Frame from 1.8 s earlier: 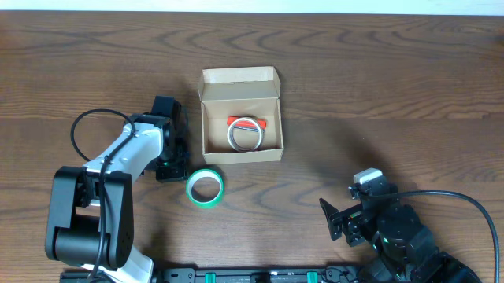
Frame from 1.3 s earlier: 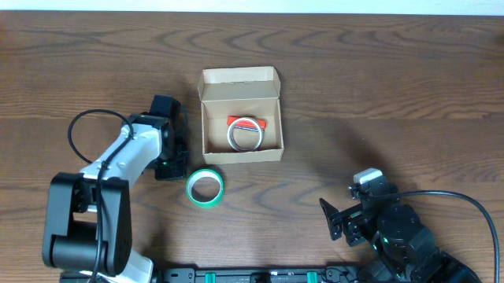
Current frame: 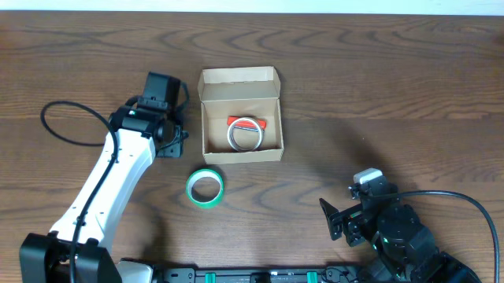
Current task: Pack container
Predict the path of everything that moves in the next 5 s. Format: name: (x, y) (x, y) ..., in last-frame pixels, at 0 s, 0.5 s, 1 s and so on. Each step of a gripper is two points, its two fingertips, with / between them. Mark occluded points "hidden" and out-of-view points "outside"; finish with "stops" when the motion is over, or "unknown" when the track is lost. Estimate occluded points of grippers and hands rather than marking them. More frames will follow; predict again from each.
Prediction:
robot's left gripper: (172, 144)/(173, 126) (201, 116)/(205, 97) (235, 127)/(243, 111) (230, 145)/(238, 130) (225, 150)/(233, 136) (222, 154)/(236, 132) (208, 150)/(223, 121) (171, 209)/(182, 175) (191, 222)/(196, 188) (201, 212)/(201, 184) (202, 206)/(202, 198)

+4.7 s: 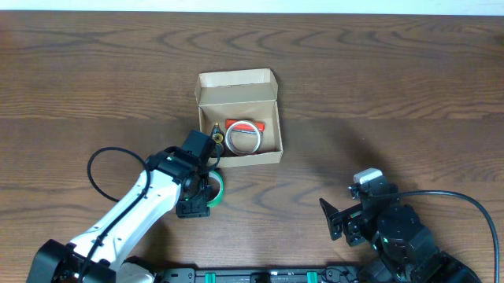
green tape roll: (205, 188) (202, 186) (194, 178) (216, 127) (228, 122) (223, 123) (225, 127) stops
robot's left gripper: (201, 211)/(201, 187) (202, 203)/(202, 202) (193, 201)/(193, 200) (215, 129)/(215, 128) (224, 139)/(224, 138) (219, 140)/(219, 139) (219, 153)/(223, 133) (215, 150)/(220, 124) (201, 151)/(213, 113) (184, 141)/(213, 110) (173, 138)/(209, 116)

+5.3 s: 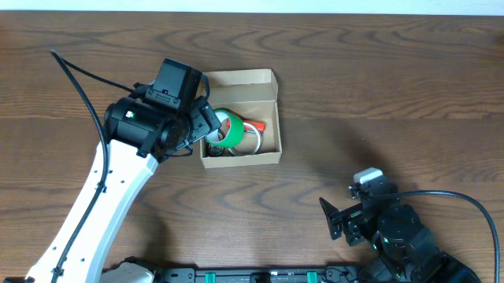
cardboard box with hinged lid: (239, 120) (239, 120) (239, 120) (239, 120) (239, 120) (239, 119) (239, 112) (239, 105) (238, 107) (238, 127) (238, 127)
robot's left gripper: (171, 140)/(208, 119) (160, 141)/(197, 120) (144, 97)/(145, 96) (160, 101)/(160, 101) (179, 105)/(179, 104) (205, 103)/(205, 102) (205, 93)/(205, 92) (206, 81)/(206, 81) (201, 82)/(201, 82) (189, 105)/(190, 105) (159, 105)/(160, 105)
robot's right gripper: (322, 200)/(362, 182) (315, 174)/(358, 159) (325, 100)/(338, 99) (314, 99)/(314, 99) (294, 107)/(294, 107) (284, 103)/(284, 103) (271, 91)/(271, 91) (265, 77)/(265, 77) (270, 68)/(270, 68) (270, 89)/(270, 89) (245, 118)/(245, 118)

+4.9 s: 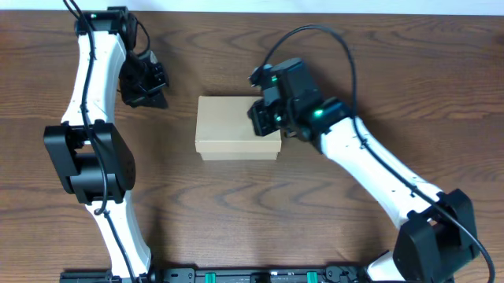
robot's left gripper: (165, 106)/(165, 106) (152, 106)/(153, 106) (152, 107)/(152, 106) (126, 91)/(163, 76) (130, 71)/(170, 58) (81, 115)/(143, 117) (83, 225)/(141, 229) outside (69, 281)/(123, 281) (105, 173)/(148, 165) (119, 179)/(156, 169)
robot's right gripper: (250, 113)/(250, 113) (241, 128)/(241, 128) (242, 132)/(242, 132) (217, 133)/(250, 114) (266, 128)/(303, 104) (319, 184)/(361, 152) (343, 226)/(384, 194) (344, 230)/(385, 199) (344, 242)/(382, 213) stops

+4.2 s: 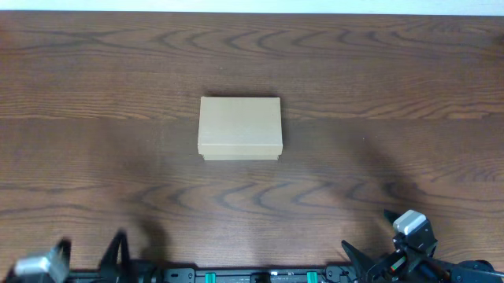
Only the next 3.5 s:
robot's left gripper: (68, 241)/(121, 234) (119, 170)/(159, 162) (115, 184)/(152, 171) (108, 185)/(145, 171) stops
robot's right gripper: (344, 242)/(382, 213) (343, 242)/(382, 213) (343, 242)/(382, 213) (343, 242)/(382, 213) (345, 233)/(385, 205) (346, 188)/(389, 180) (343, 193)/(382, 192) (343, 193)/(382, 192)

